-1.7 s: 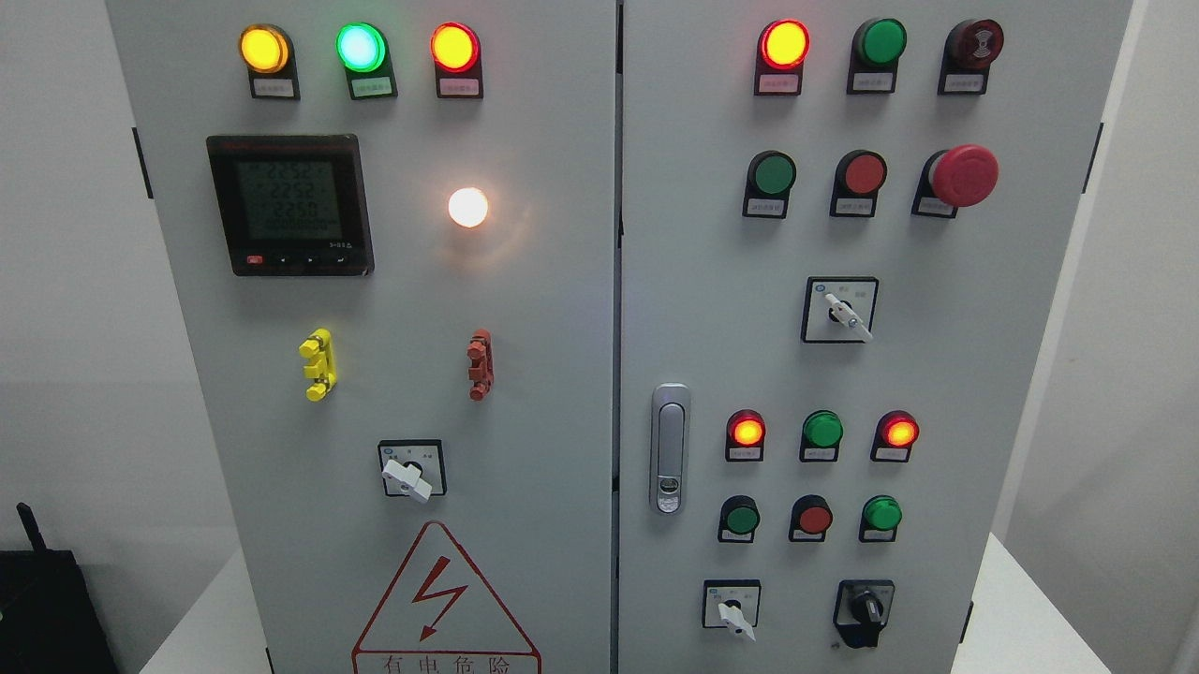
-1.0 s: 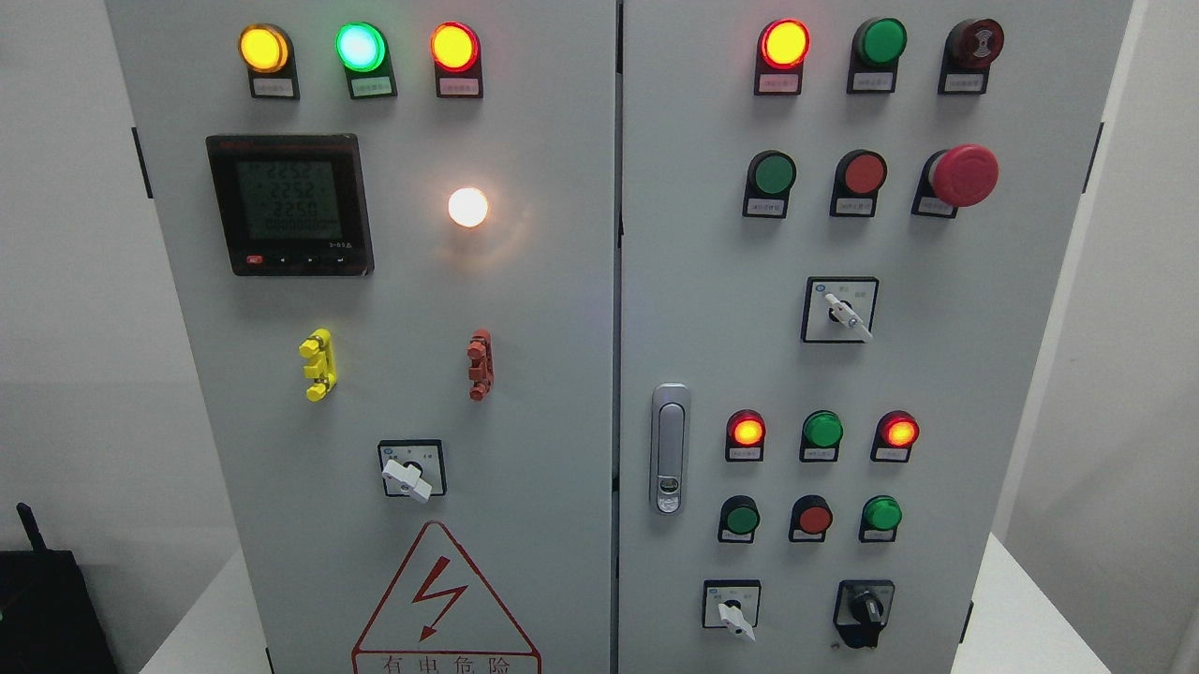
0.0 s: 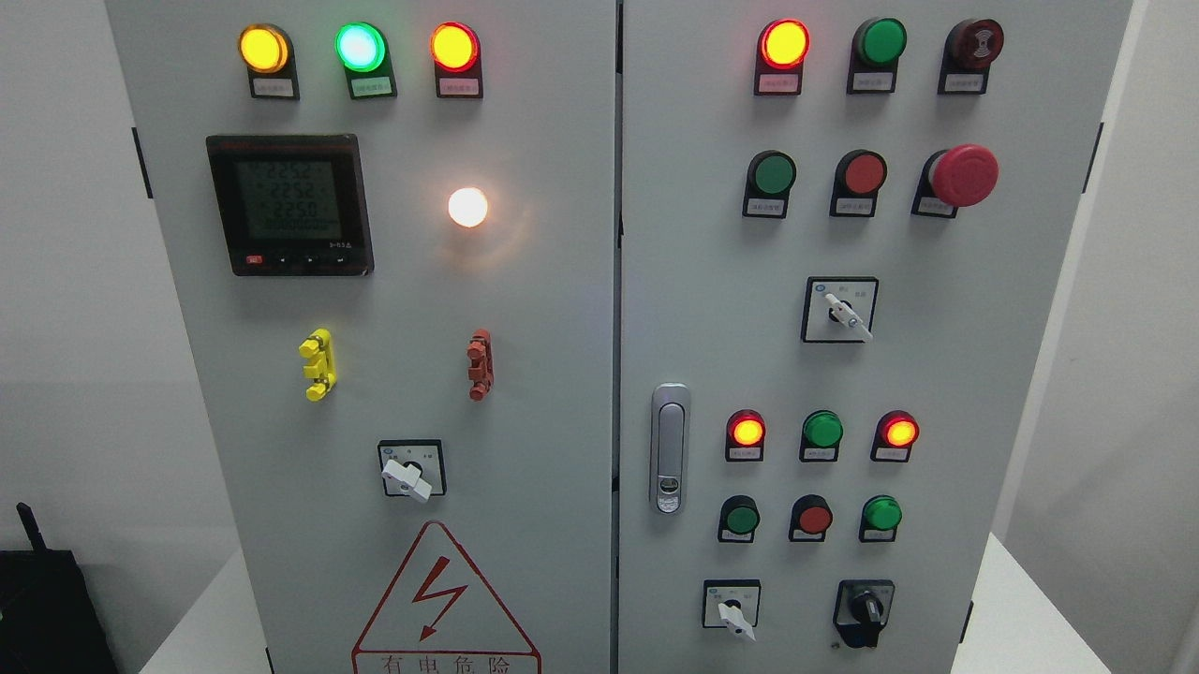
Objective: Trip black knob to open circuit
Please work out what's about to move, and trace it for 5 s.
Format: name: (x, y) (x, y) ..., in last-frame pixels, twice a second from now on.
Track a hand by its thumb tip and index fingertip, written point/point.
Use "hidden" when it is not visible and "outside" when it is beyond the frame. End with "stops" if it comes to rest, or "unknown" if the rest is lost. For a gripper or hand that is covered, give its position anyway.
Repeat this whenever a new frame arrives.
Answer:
robot hand: outside outside outside outside (899, 672)/(901, 659) (896, 672)/(898, 650) (884, 672)/(886, 645) (878, 672)/(880, 643) stops

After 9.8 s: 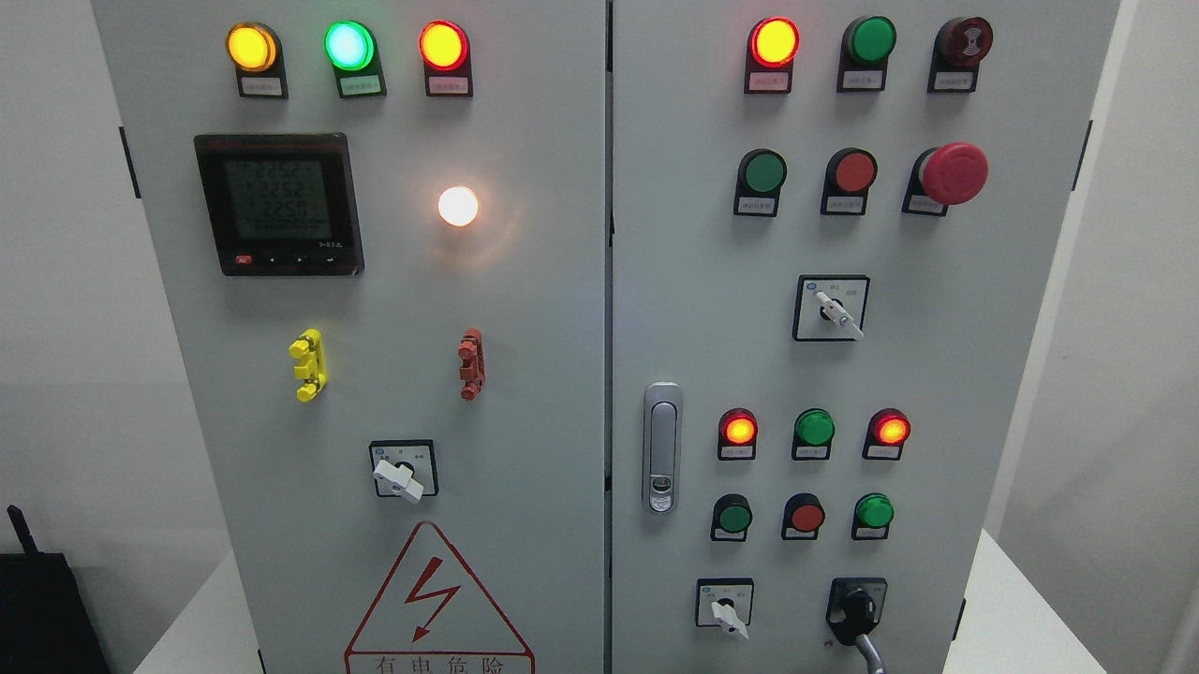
robot hand: (858, 672)/(860, 638) (858, 672)/(860, 638) (858, 672)/(860, 638) (858, 672)/(860, 638) (860, 672)/(862, 638) (862, 672)/(864, 638) (864, 672)/(866, 638) (867, 672)/(869, 638) (871, 672)/(873, 637) (875, 672)/(877, 637) (883, 672)/(885, 635)

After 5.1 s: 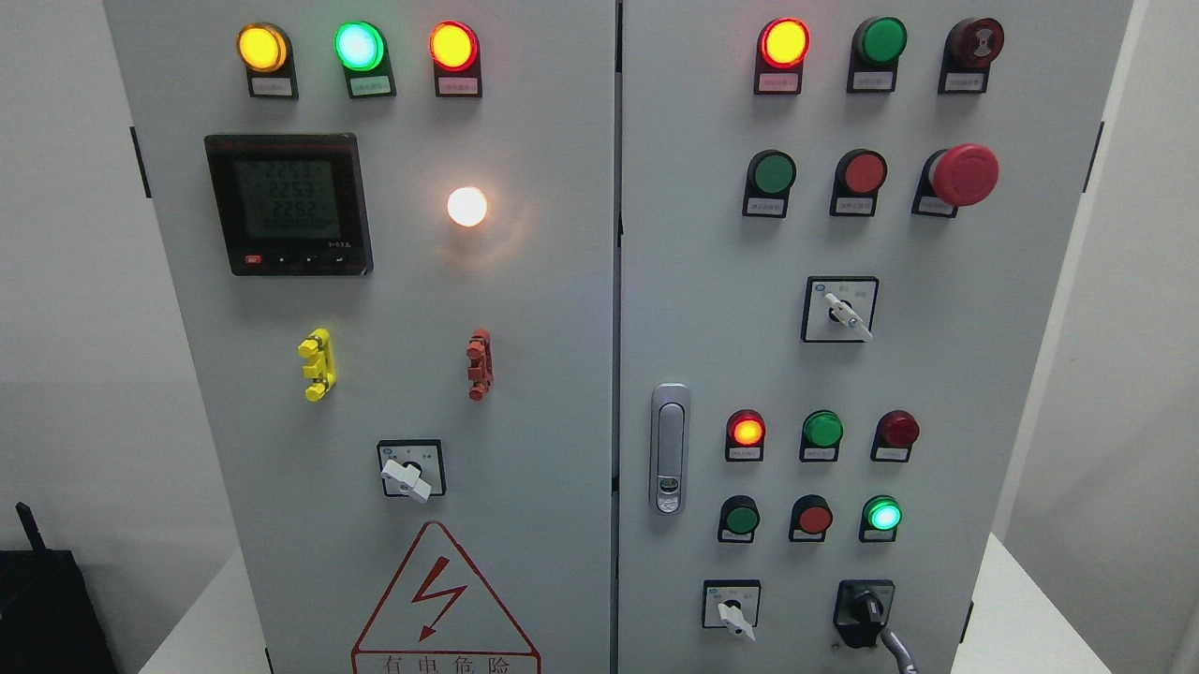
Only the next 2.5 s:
robot hand: (884, 672)/(886, 635) (896, 672)/(898, 649) (909, 672)/(911, 667) outside outside outside

